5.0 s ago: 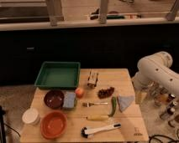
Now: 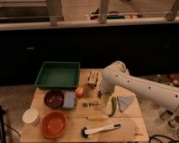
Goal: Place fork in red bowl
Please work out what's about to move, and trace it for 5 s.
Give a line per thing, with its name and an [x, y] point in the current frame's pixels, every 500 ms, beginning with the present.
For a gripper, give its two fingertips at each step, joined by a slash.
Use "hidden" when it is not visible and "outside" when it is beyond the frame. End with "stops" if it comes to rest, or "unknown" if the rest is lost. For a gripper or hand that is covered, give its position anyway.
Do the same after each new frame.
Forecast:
robot's right gripper: [103, 107]/[100, 89] [99, 109]/[97, 91] [97, 109]/[95, 92] [96, 110]/[94, 92] [96, 110]/[93, 93] [95, 110]/[92, 95] [96, 112]/[92, 96] [96, 112]/[91, 96] [97, 112]/[91, 96] [98, 114]/[91, 98] [97, 113]/[92, 101]

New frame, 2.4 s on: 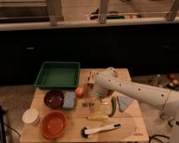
robot's right gripper: [96, 110]/[93, 94] [96, 111]/[92, 95] [96, 112]/[91, 96] [97, 112]/[91, 96] [97, 113]/[91, 98] [97, 113]/[92, 101] [97, 113]/[93, 101] [97, 111]/[93, 102] [95, 106]/[95, 105] [95, 106]/[95, 105] [96, 105]/[96, 104]

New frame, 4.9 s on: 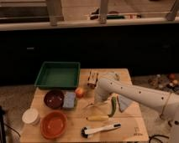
metal fork: [95, 104] [91, 105] [87, 105] [83, 105] [80, 106] [76, 106] [72, 108] [69, 111] [66, 114] [62, 116] [59, 119]
robot's right gripper: [96, 105]/[95, 104] [97, 103]/[97, 102] [98, 103]/[97, 101] [91, 103]/[90, 102] [86, 104]/[85, 103] [80, 107]/[80, 106] [74, 110]/[73, 108] [66, 114]/[65, 113] [57, 118]/[56, 117] [52, 120]/[51, 119] [52, 121]/[51, 121]

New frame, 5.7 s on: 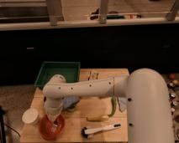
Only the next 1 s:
robot's right gripper: [52, 123]/[50, 122] [56, 126]/[45, 119] [59, 128]/[43, 116]

